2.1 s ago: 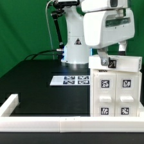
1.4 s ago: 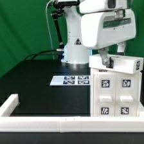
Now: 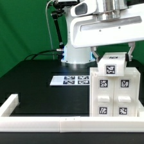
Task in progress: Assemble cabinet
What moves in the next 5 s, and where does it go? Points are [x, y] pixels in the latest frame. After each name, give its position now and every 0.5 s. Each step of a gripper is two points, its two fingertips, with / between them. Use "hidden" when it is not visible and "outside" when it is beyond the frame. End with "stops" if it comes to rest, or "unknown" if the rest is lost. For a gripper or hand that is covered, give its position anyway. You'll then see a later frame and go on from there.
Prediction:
white cabinet body: [115, 94] [116, 94] [113, 94] [112, 94] stops
white cabinet door: [103, 96] [104, 96] [101, 95] [99, 95] [99, 94] stops
white cabinet door: [125, 96] [126, 97] [122, 97] [121, 97] [119, 97] stops
gripper: [103, 63]/[125, 61] [106, 63]/[126, 62] [108, 62]/[122, 62] [113, 62]/[117, 63] [115, 61]/[113, 64] [116, 56]/[114, 59] [116, 53]/[115, 55] [110, 53]/[127, 51] [103, 55]/[131, 50] [100, 54]/[132, 49] [102, 56]/[128, 50]

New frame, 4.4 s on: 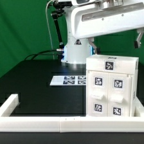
white cabinet top: [112, 64] [112, 64] [112, 64] [112, 64] [112, 64] [113, 64] [113, 64] [111, 64] [111, 64] [113, 64] [116, 63]
white cabinet door: [98, 94] [98, 94] [98, 94] [98, 94] [98, 94] [98, 94] [98, 94] [98, 93] [98, 93] [98, 93] [99, 91]
gripper: [101, 54]/[133, 48] [101, 56]/[129, 50] [103, 59]/[122, 53] [105, 65]/[118, 58] [106, 64]/[116, 59] [102, 64]/[119, 59] [101, 63]/[122, 60] [101, 62]/[123, 61] [104, 62]/[123, 62] [107, 61]/[121, 63] [116, 60]/[119, 62]

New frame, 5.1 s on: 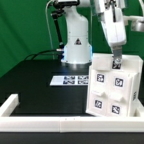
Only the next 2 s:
white cabinet top: [117, 63] [112, 63] stops
white cabinet door: [99, 91] [96, 91] [95, 92] stops
white cabinet door: [118, 96] [112, 96] stops
gripper: [117, 60]/[118, 63] [119, 59]/[117, 63] [120, 50]/[119, 53] [113, 50]/[126, 51] [107, 53]/[133, 50]

